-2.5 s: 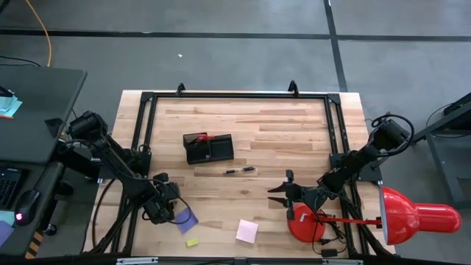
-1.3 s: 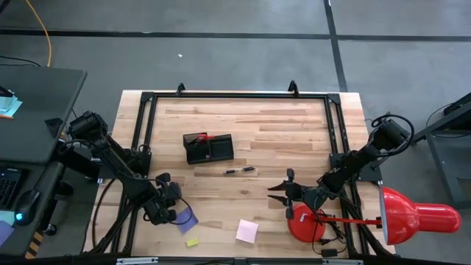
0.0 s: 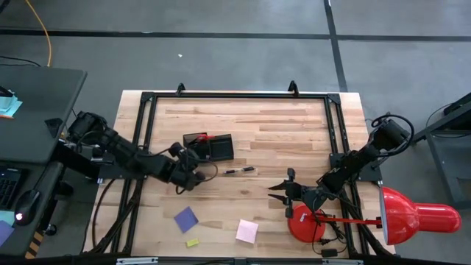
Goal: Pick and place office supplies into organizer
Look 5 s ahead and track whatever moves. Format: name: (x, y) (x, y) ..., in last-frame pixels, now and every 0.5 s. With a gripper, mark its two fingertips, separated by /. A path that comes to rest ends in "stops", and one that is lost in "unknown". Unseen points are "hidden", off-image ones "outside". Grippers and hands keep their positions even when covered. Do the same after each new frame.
black and clear pen: (239, 170) (239, 170) (239, 170) (239, 170) (239, 170) (239, 170) (239, 170) (239, 169) (240, 167) (241, 173) (247, 183)
robot's left gripper: (199, 156)/(199, 156) (199, 155)/(199, 155) (198, 153)/(200, 156) (202, 157)/(207, 163) (207, 182)/(210, 191) (209, 199)/(210, 209) (209, 200)/(210, 210) (209, 201)/(210, 211) (209, 201)/(210, 211) (209, 202)/(210, 212) (220, 201)/(221, 211)
robot's right gripper: (268, 195)/(268, 190) (268, 195)/(268, 190) (268, 194)/(268, 189) (268, 194)/(268, 189) (263, 190)/(263, 185) (249, 181)/(248, 176) (245, 174)/(244, 169) (241, 173)/(241, 169) (244, 169)/(244, 167) (244, 176)/(244, 175) (250, 184)/(250, 183)

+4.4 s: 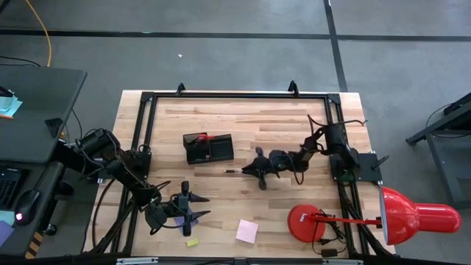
black and clear pen: (240, 171) (246, 181) (254, 192) (254, 196) (251, 198) (246, 199) (244, 199) (244, 198) (244, 198) (245, 197) (240, 196)
robot's left gripper: (209, 202)/(210, 211) (216, 200)/(217, 209) (232, 194)/(232, 203) (233, 190)/(234, 200) (233, 189)/(234, 201) (236, 193)/(236, 204) (235, 197)/(235, 207) (236, 203)/(236, 204) (236, 201)/(236, 203) (234, 202)/(234, 203) (232, 198)/(232, 200)
robot's right gripper: (244, 174)/(244, 173) (248, 181)/(248, 180) (258, 192)/(258, 190) (261, 196)/(261, 195) (258, 199)/(257, 198) (251, 200)/(251, 198) (250, 199)/(249, 198) (250, 199)/(249, 198) (250, 198)/(249, 197) (251, 200)/(250, 192) (263, 197)/(263, 188)

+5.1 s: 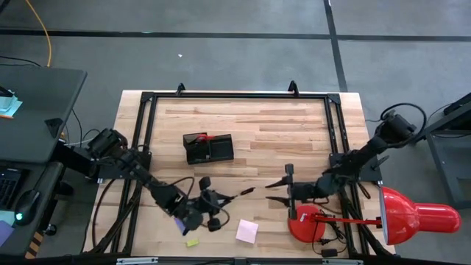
black and clear pen: (239, 195) (238, 196) (238, 197) (240, 197) (239, 198) (238, 192) (233, 181) (220, 160) (203, 142) (199, 141) (197, 140)
robot's left gripper: (231, 198)/(231, 201) (231, 199)/(231, 202) (231, 200)/(232, 203) (231, 200)/(232, 203) (231, 200)/(232, 203) (224, 192)/(227, 202) (206, 197)/(211, 208) (194, 200)/(197, 211) stops
robot's right gripper: (265, 197)/(265, 188) (262, 191)/(260, 181) (249, 196)/(246, 186) (245, 200)/(242, 192) (244, 199)/(244, 197) (243, 197)/(242, 195) (238, 181)/(238, 178) (220, 159)/(219, 157) (205, 145)/(204, 143) (196, 144)/(195, 142) (197, 136)/(197, 134)

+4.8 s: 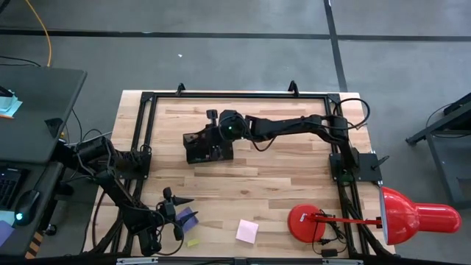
robot's left gripper: (194, 201)/(197, 212) (194, 201)/(197, 213) (194, 202)/(197, 213) (194, 202)/(197, 213) (194, 204)/(197, 215) (198, 203)/(201, 214) (198, 211)/(198, 223) (191, 214)/(187, 225) (197, 215)/(193, 226) stops
robot's right gripper: (195, 138)/(195, 135) (199, 141)/(198, 137) (198, 148)/(196, 138) (223, 183)/(220, 174) (236, 215)/(234, 206) (239, 214)/(238, 205) (242, 212)/(241, 203) (243, 218)/(242, 210) stops

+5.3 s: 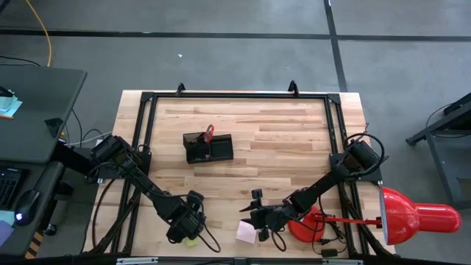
purple sticky note pad: hidden hidden hidden hidden hidden (212, 194) hidden hidden hidden hidden (221, 148)
robot's left gripper: (195, 213)/(189, 224) (197, 214)/(192, 224) (196, 217)/(194, 221) (198, 217)/(198, 217) (208, 203)/(208, 203) (220, 183)/(220, 183) (235, 156)/(235, 156) (232, 137)/(232, 137) (228, 137)/(228, 137) (227, 140)/(227, 140) (226, 140)/(226, 142)
robot's right gripper: (241, 220)/(240, 212) (241, 220)/(240, 213) (240, 218)/(239, 211) (240, 218)/(239, 211) (240, 218)/(239, 211) (246, 213)/(246, 206) (249, 212)/(249, 205) stops

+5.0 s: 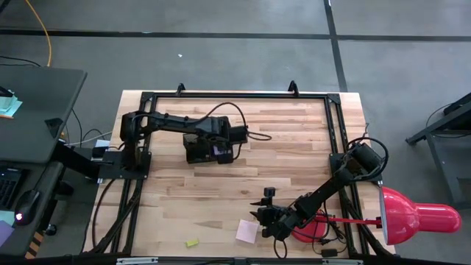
pink sticky note pad: (247, 231) (247, 231) (247, 231) (247, 231) (247, 231) (247, 231) (247, 231) (247, 231) (247, 229) (244, 219) (244, 216)
robot's left gripper: (226, 140)/(226, 142) (229, 136)/(231, 145) (248, 159)/(250, 169) (239, 195)/(240, 206) (216, 211)/(217, 222) stops
robot's right gripper: (250, 212)/(250, 205) (250, 212)/(251, 205) (252, 210)/(253, 203) (254, 211)/(254, 204) (253, 221)/(252, 214) (259, 246)/(256, 239) (256, 243)/(253, 235) (253, 248)/(248, 239) (253, 243)/(249, 234) (247, 230)/(247, 230) (246, 227)/(246, 226)

